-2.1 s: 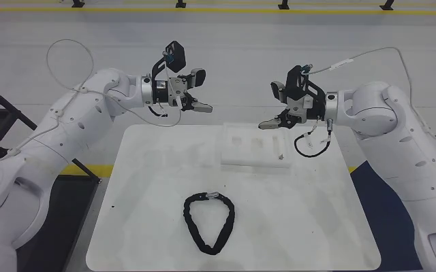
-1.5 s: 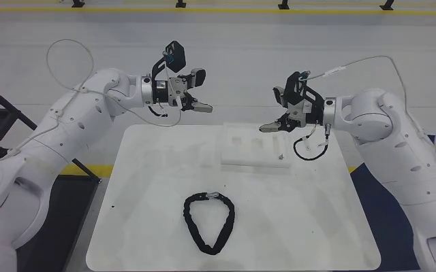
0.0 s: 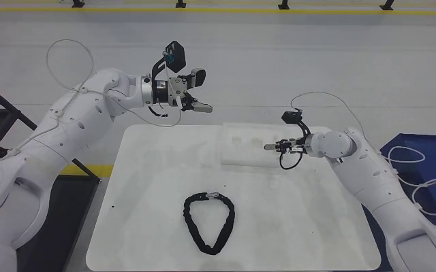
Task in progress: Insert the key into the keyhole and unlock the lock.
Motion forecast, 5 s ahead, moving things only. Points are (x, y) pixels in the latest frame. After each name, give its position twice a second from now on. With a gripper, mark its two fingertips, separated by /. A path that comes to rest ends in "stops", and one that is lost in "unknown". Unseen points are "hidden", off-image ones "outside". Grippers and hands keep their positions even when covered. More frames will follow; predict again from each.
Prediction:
small silver key: (281, 157) (281, 157) (281, 157) (281, 157) (281, 157) (280, 156) (276, 154) (271, 152) (273, 151) (286, 143) (288, 141)
right gripper: (264, 148)/(271, 146) (264, 150)/(270, 149) (264, 153)/(270, 151) (266, 155)/(274, 152) (275, 157)/(279, 154) (278, 157)/(280, 154) (275, 155)/(277, 152) (271, 152)/(272, 150) (274, 151)/(275, 149) (287, 144)/(288, 142) (290, 142)/(291, 140)

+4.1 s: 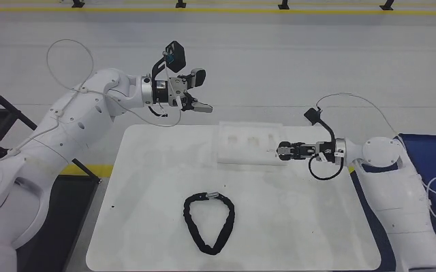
small silver key: (275, 151) (288, 141) stops
left gripper: (211, 109)/(204, 73) (211, 109)/(204, 73) (211, 109)/(204, 73) (210, 136)/(206, 101) (209, 163)/(207, 129) (207, 185)/(209, 151) (208, 191)/(211, 157) (205, 206)/(209, 171) (207, 212)/(211, 179) (212, 201)/(215, 179) (218, 187)/(219, 178)
right gripper: (277, 152)/(278, 150) (290, 142)/(291, 140) stops

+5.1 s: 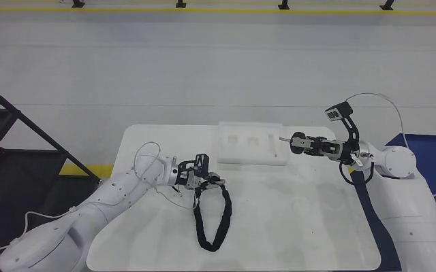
small silver key: (288, 141) (285, 144) (274, 156) (275, 161) (269, 167) (270, 167) (266, 167) stops
black chain lock: (213, 214) (220, 199) (228, 176) (235, 176) (236, 183) (239, 175) (241, 178) (241, 179) stops
left gripper: (219, 184)/(219, 178) (226, 178)/(226, 171) (233, 169)/(235, 162) (241, 165)/(243, 158) (245, 168)/(247, 161) (247, 167)/(249, 160) (249, 168)/(251, 161) (249, 169)/(251, 162) stops
right gripper: (290, 142)/(291, 140) (287, 145)/(288, 143) (277, 157)/(278, 155) (277, 162)/(278, 160) (270, 167)/(272, 166) (270, 167)/(272, 166) (265, 167)/(267, 166) stops

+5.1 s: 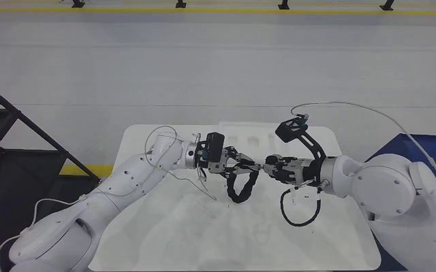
small silver key: (263, 167) (261, 167) (262, 164) (262, 156) (262, 153) (262, 154) (259, 154) (258, 160) (258, 161) (260, 163) (261, 165)
black chain lock: (243, 182) (243, 182) (243, 181) (237, 176) (236, 174) (237, 175) (234, 176) (233, 180) (234, 180) (234, 181) (236, 183)
left gripper: (252, 170)/(254, 163) (253, 170)/(254, 163) (251, 167)/(251, 159) (247, 161)/(246, 153) (247, 158)/(246, 149) (249, 159)/(247, 150) (245, 160)/(244, 151) (245, 165)/(244, 156) (246, 166)/(244, 156) (246, 167)/(245, 157) (248, 169)/(247, 159)
right gripper: (263, 168)/(264, 167) (259, 168)/(265, 166) (254, 172)/(276, 160) (260, 192)/(277, 154) (256, 193)/(275, 154) (248, 198)/(268, 155) (257, 194)/(270, 141) (252, 185)/(260, 151) (254, 174)/(258, 154) (257, 164)/(258, 161) (258, 166)/(259, 163)

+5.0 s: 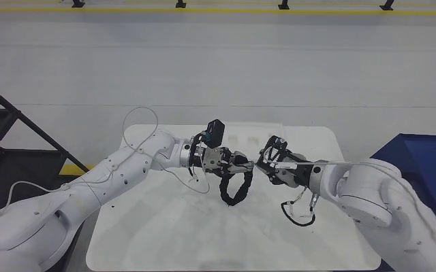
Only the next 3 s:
small silver key: (261, 165) (261, 165) (254, 168) (247, 171) (243, 176) (243, 183) (243, 190)
black chain lock: (236, 183) (236, 184) (235, 188) (234, 191) stops
left gripper: (248, 169)/(247, 159) (248, 169)/(247, 159) (241, 171)/(240, 162) (234, 174)/(234, 165) (230, 170)/(229, 158) (228, 157)/(226, 134) (226, 145)/(224, 110)
right gripper: (258, 166)/(259, 163) (258, 166)/(260, 163) (256, 175)/(265, 158) (255, 184)/(271, 154) (257, 183)/(275, 145) (263, 169)/(279, 132) (269, 155)/(282, 118)

